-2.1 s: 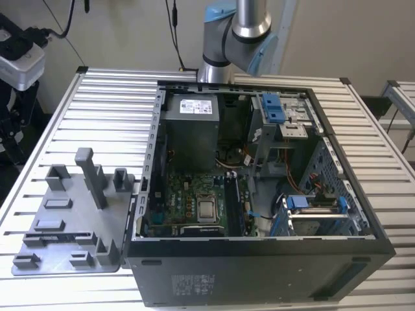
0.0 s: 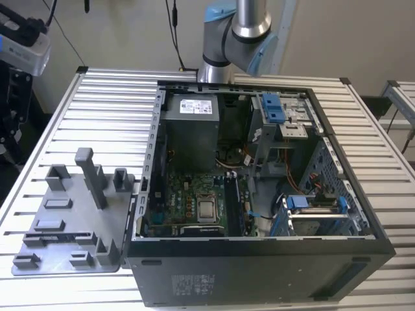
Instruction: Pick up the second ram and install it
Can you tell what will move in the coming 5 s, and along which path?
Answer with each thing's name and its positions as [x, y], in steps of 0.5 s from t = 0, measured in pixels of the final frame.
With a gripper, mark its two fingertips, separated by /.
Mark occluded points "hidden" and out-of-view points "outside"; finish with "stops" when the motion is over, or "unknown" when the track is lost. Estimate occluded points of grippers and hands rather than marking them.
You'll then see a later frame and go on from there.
robot gripper: [23, 161]/[21, 163] [23, 161]/[21, 163] [23, 160]/[21, 163] [23, 160]/[21, 163] [24, 160]/[21, 163] [26, 157]/[19, 166] [32, 151]/[15, 171] stops

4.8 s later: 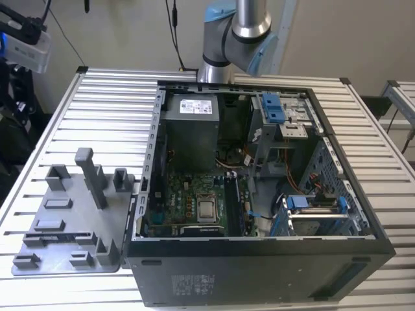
robot gripper: [33, 150]/[15, 173] [34, 152]/[16, 175] [35, 153]/[18, 176] [36, 154]/[19, 178] [37, 155]/[20, 179] [37, 156]/[21, 180] [38, 157]/[22, 181] stops

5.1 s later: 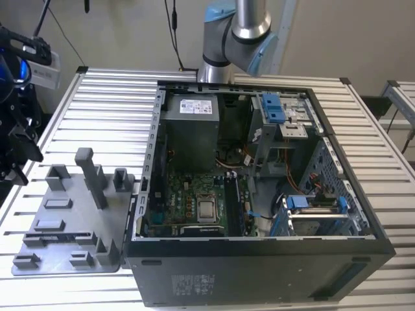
robot gripper: [40, 160]/[23, 184] [40, 162]/[24, 186] [41, 163]/[25, 187] [42, 165]/[26, 189] [43, 167]/[28, 191] [44, 169]/[29, 193] [45, 171]/[31, 195] [46, 174]/[32, 197] [47, 176]/[34, 200] [49, 178]/[35, 202] [50, 181]/[37, 204]

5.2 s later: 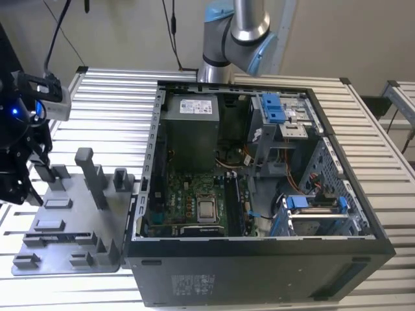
robot gripper: [51, 181]/[38, 205] [52, 183]/[40, 207] [53, 185]/[41, 208] [53, 187]/[42, 210] [54, 188]/[44, 212] [55, 191]/[45, 215] [56, 195]/[46, 219] [57, 199]/[47, 223] [58, 202]/[49, 226] [59, 205]/[50, 229] [60, 208]/[51, 231]

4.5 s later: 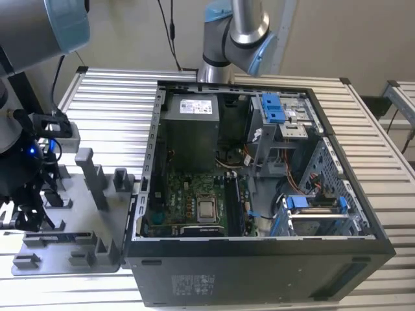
robot gripper: [59, 205]/[50, 229] [60, 208]/[51, 231] [61, 210]/[52, 233] [62, 213]/[53, 235] [63, 215]/[54, 238] [63, 217]/[55, 239] [64, 219]/[56, 242] [64, 222]/[56, 245] [64, 224]/[56, 247] [64, 227]/[57, 246] [64, 231]/[59, 242]

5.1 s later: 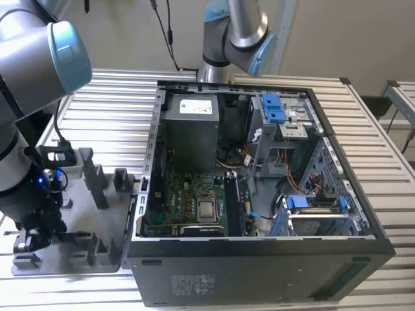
robot gripper: [64, 232]/[59, 242] [63, 236]/[61, 240] [63, 236]/[62, 238] [63, 236]/[62, 238] [63, 235]/[62, 238] [63, 235]/[62, 238] [62, 234]/[61, 237] [62, 233]/[60, 236] [61, 232]/[60, 234] stops

